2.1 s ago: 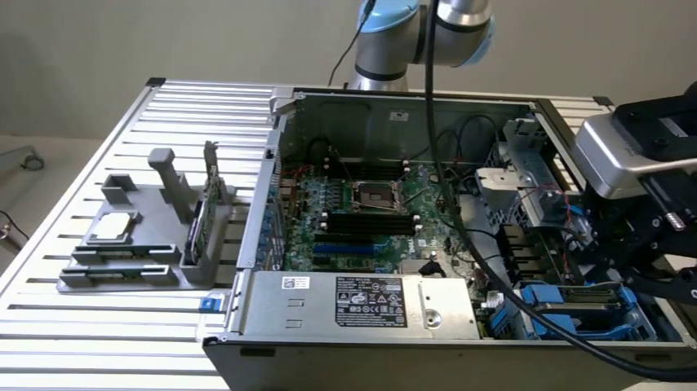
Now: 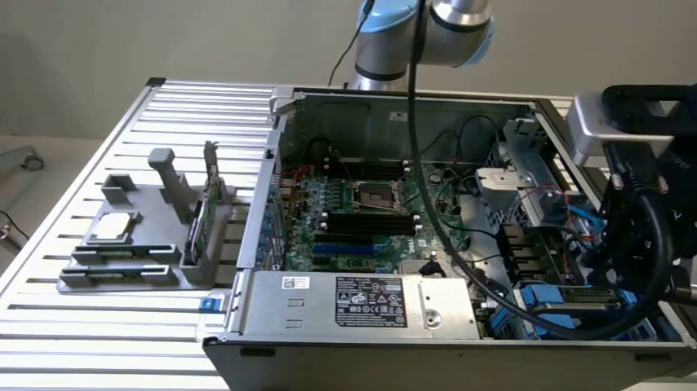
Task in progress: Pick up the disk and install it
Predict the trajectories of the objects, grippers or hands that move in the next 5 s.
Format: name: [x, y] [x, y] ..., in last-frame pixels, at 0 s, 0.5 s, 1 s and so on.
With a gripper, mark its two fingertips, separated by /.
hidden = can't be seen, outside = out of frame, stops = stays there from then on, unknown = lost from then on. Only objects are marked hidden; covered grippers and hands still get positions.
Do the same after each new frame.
gripper: [590, 272]/[593, 287] [592, 274]/[594, 288] [595, 275]/[595, 290] [597, 277]/[596, 291] [599, 279]/[597, 292] [601, 281]/[597, 294] [603, 283]/[598, 295] [605, 285]/[598, 296] [606, 287]/[598, 298] stops

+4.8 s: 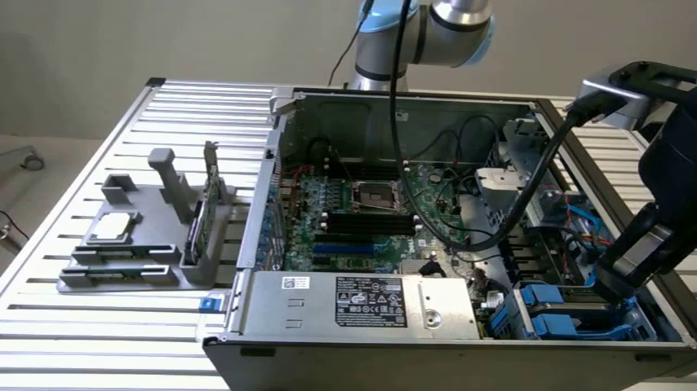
gripper: [608, 291]/[598, 300] [609, 293]/[598, 301] [610, 295]/[598, 302] [611, 297]/[597, 303] [611, 299]/[597, 304] [612, 301]/[596, 305] [612, 303]/[596, 306] [612, 305]/[595, 306] [612, 307]/[594, 307] stops

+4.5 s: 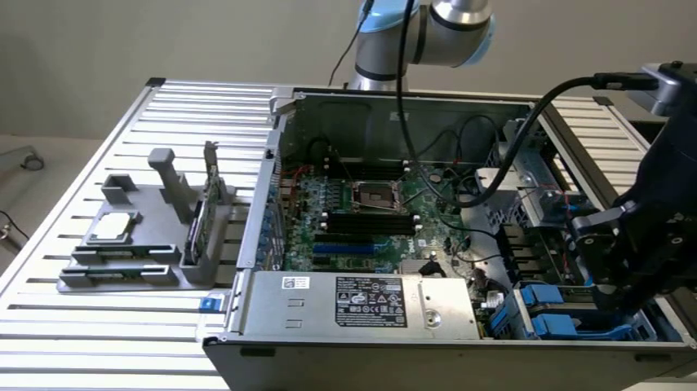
gripper: [611, 309]/[593, 308] [611, 311]/[592, 308] [610, 312]/[591, 308] [609, 315]/[590, 311] [606, 313]/[587, 308] [604, 311]/[585, 305] [602, 310]/[584, 304] [598, 305]/[580, 298] [593, 297]/[576, 290] [589, 289]/[572, 281] [590, 286]/[573, 278]

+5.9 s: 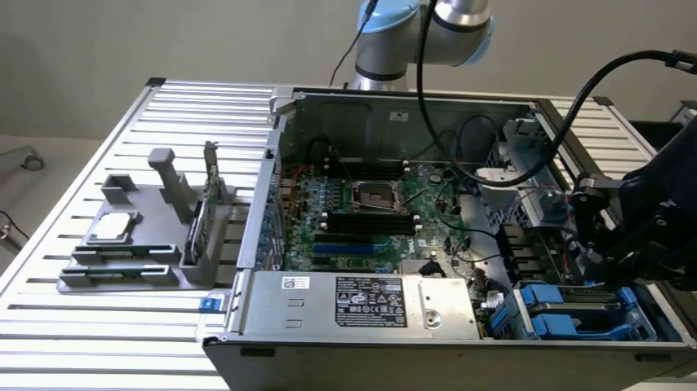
gripper: [601, 287]/[585, 278] [611, 288]/[594, 279] [623, 289]/[606, 281] [626, 290]/[609, 281] [621, 285]/[605, 276] [622, 282]/[606, 274] [622, 280]/[606, 272] [618, 279]/[603, 271] stops

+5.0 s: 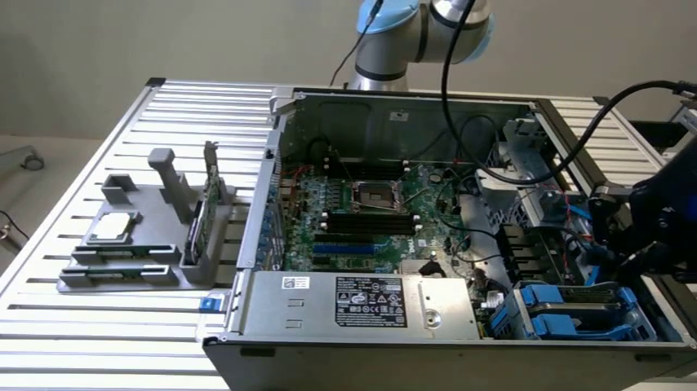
gripper: [615, 279]/[600, 272] [613, 280]/[599, 272] [614, 279]/[600, 271] [614, 278]/[599, 269] [611, 274]/[596, 266] [609, 267]/[595, 259] [610, 255]/[596, 247] [612, 250]/[597, 241] [616, 250]/[601, 242] [625, 252]/[609, 245] [630, 256]/[613, 249]

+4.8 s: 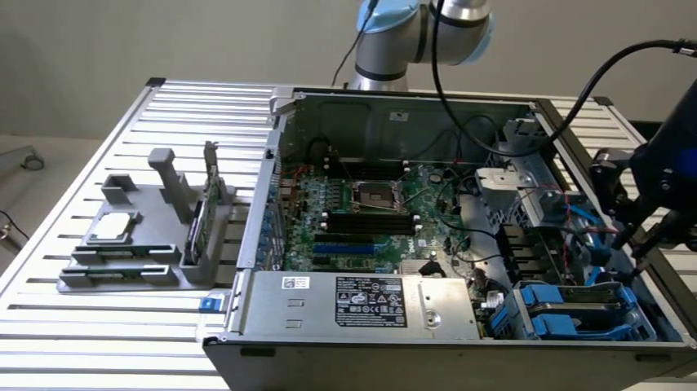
gripper: [628, 255]/[612, 247] [632, 258]/[615, 251] [635, 262]/[618, 255] [637, 267]/[620, 259] [638, 271]/[622, 263] [638, 276]/[622, 267] [635, 281]/[620, 271] stops

